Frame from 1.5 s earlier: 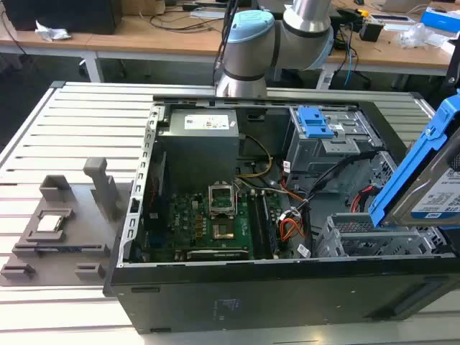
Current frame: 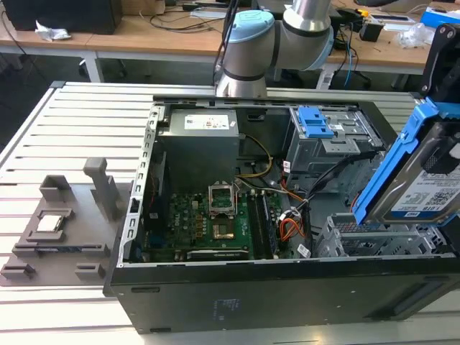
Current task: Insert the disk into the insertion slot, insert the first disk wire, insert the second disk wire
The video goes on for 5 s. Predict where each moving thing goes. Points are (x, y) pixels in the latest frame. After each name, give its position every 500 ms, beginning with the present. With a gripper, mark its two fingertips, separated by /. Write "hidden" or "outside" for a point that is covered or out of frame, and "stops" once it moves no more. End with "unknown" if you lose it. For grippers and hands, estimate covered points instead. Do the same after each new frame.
hard disk in blue caddy: (437, 169) (432, 170) (427, 170) (422, 171) (417, 174) (412, 178) (408, 181) (404, 185) (401, 189) (397, 195) (390, 205)
gripper: (420, 149)/(434, 169) (414, 157)/(427, 178) (409, 158)/(422, 178) (403, 152)/(415, 171) (400, 156)/(412, 175) (394, 160)/(405, 178) (391, 162)/(402, 180) (388, 167)/(398, 185) (385, 171)/(395, 189) (382, 176)/(392, 194) (377, 183)/(387, 201)

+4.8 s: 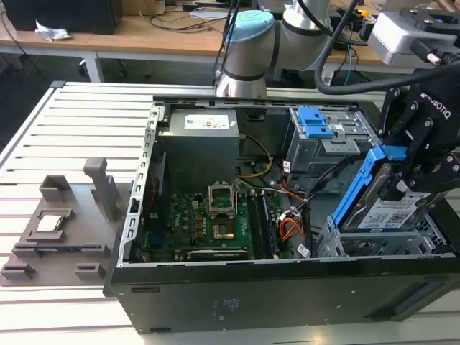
hard disk in blue caddy: (394, 199) (384, 214) (374, 229) (367, 241) stops
gripper: (380, 179)/(389, 197) (376, 186)/(385, 204) (375, 186)/(385, 204) (374, 183)/(386, 206) (375, 185)/(385, 205) (380, 195)/(380, 195) (380, 195)/(380, 195) (377, 198)/(378, 199) (388, 202)/(388, 202) (391, 206)/(391, 206) (391, 206)/(391, 206)

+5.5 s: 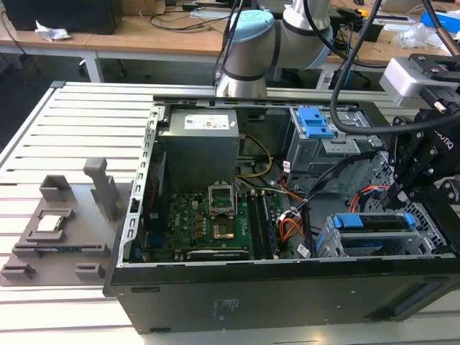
gripper: (391, 206)/(391, 206) (391, 205)/(392, 206) (388, 199)/(395, 212) (385, 192)/(392, 205) (381, 184)/(387, 196) (380, 177)/(386, 188) (391, 176)/(398, 187) (394, 178)/(403, 189) (394, 180)/(404, 191) (392, 182)/(403, 193) (392, 185)/(404, 196)

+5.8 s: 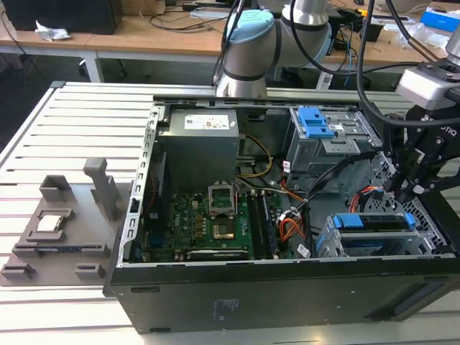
gripper: (395, 191)/(406, 201) (398, 193)/(403, 198) (397, 194)/(400, 197) (396, 201)/(400, 204) (392, 207)/(395, 210) (385, 204)/(389, 207) (383, 204)/(385, 208) (381, 203)/(383, 207) (381, 203)/(383, 206) (385, 210)/(387, 214) (384, 211)/(386, 214)

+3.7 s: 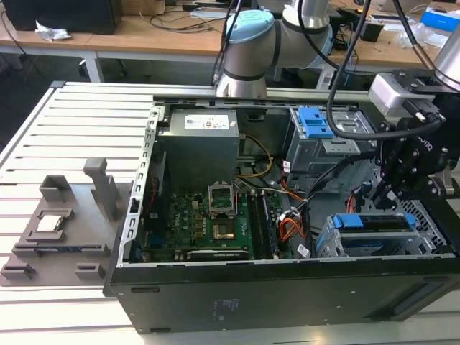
gripper: (380, 201)/(382, 205) (383, 206)/(385, 210) (385, 210)/(387, 214) (384, 211)/(386, 215) (384, 211)/(387, 215) (384, 211)/(387, 215) (385, 214)/(387, 218) (386, 214)/(388, 218) (389, 206)/(394, 215) (396, 197)/(398, 200) (406, 186)/(406, 186)

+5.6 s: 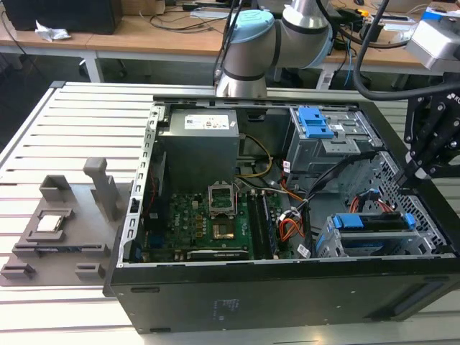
black disk data wire: (367, 197) (367, 197) (367, 197) (367, 197) (367, 197) (367, 197) (367, 197) (366, 197) (366, 198) (365, 199) (368, 206)
gripper: (407, 184)/(407, 185) (407, 184)/(407, 185) (405, 181)/(409, 187) (401, 174)/(411, 190) (390, 172)/(400, 187) (379, 181)/(388, 196) (372, 187)/(380, 202) (368, 192)/(376, 207) (368, 194)/(375, 207) (371, 199)/(372, 202) (375, 208)/(377, 211)

